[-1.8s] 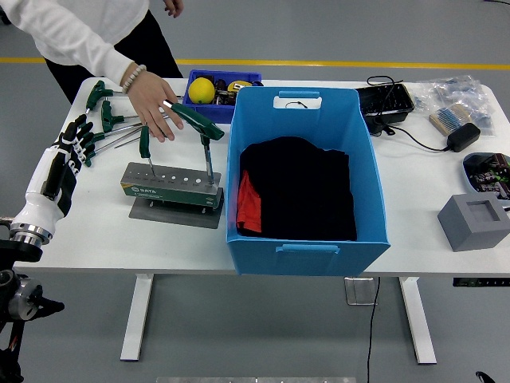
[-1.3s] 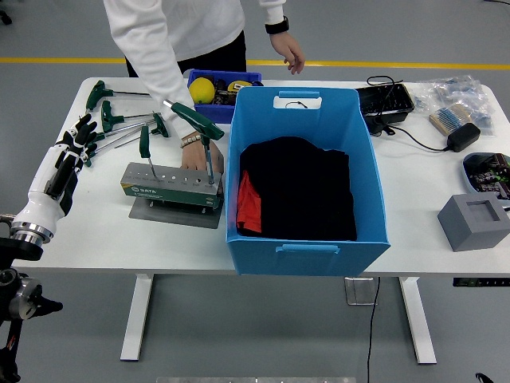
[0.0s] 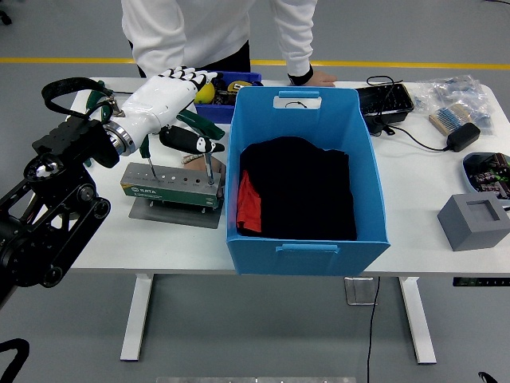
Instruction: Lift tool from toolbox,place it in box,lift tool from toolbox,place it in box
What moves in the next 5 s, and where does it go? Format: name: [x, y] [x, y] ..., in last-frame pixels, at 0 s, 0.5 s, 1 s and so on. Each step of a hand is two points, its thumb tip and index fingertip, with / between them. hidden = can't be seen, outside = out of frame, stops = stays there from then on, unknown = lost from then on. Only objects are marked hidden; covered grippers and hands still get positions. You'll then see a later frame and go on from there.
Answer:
large green T-handle hex key: [201, 139] [201, 139] [201, 139] [201, 139] [201, 139] [202, 138] [207, 132] [208, 120] [223, 94] [242, 65] [309, 137]
left robot hand: [224, 148]/[217, 74] [226, 160]/[226, 103] [224, 162]/[222, 119] [221, 161]/[212, 123] [220, 160]/[207, 125] [221, 159]/[206, 124] [230, 146]/[210, 113] [232, 119]/[210, 91] [249, 88]/[226, 60] [271, 57]/[245, 27] [336, 126]/[316, 98]

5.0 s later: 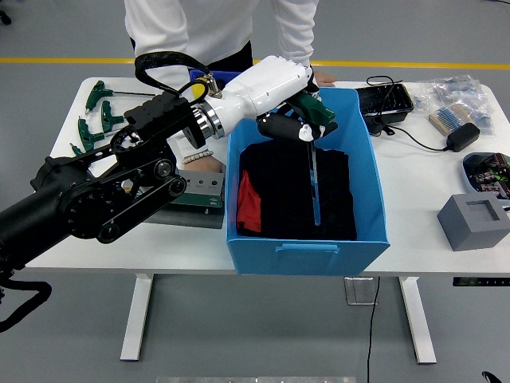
large green T-handle hex key: [309, 137] [317, 179] [311, 189] [305, 185] stops
left robot hand: [336, 126]/[316, 98] [335, 173]/[324, 142] [345, 173]/[343, 135] [350, 147]/[351, 101] [295, 140]/[291, 99] [214, 168]/[203, 143] [189, 172]/[178, 156] [175, 175]/[165, 160] [168, 179]/[156, 163] stops
human hand on the left: [225, 182]/[218, 199] [225, 182]/[218, 199] [225, 182]/[218, 199] [224, 179]/[216, 196] [208, 172]/[196, 186] [185, 170]/[171, 179] [187, 170]/[174, 179] stops

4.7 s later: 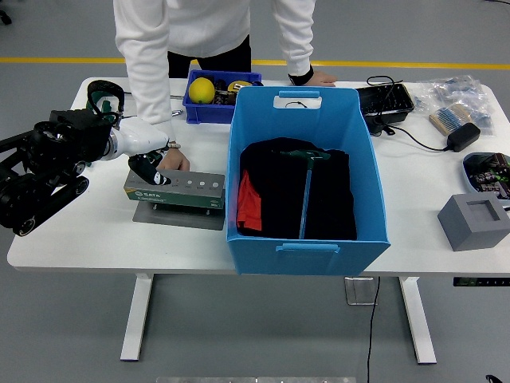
small green T-handle hex key: [152, 156] [151, 154] [163, 146] [175, 118] [203, 99] [256, 123] [283, 154] [288, 165] [279, 200] [275, 223] [275, 223]
left robot hand: [171, 182]/[156, 165] [170, 179]/[155, 162] [178, 168]/[165, 145] [194, 131]/[170, 114] [224, 104]/[191, 91] [277, 125]/[250, 110] [297, 173]/[283, 148] [307, 180]/[306, 146] [299, 174]/[302, 131] [277, 154]/[275, 113] [209, 105]/[209, 89]
human hand on the left: [187, 172]/[175, 181] [187, 172]/[175, 181] [188, 172]/[177, 180] [164, 143]/[153, 159] [108, 80]/[94, 94] outside outside outside outside outside outside
human hand on the right: [314, 85]/[335, 85] [314, 85]/[335, 85] [314, 85]/[335, 85] [314, 85]/[335, 85] [283, 80]/[300, 82] [162, 62]/[173, 69] outside outside outside outside outside

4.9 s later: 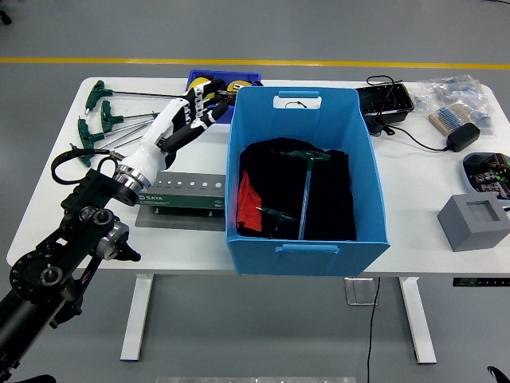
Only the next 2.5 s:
left robot hand: [227, 105]/[224, 81] [139, 101]/[148, 119] [111, 118]/[114, 122] [90, 125]/[93, 125] [80, 120]/[91, 127] [75, 119]/[87, 125]

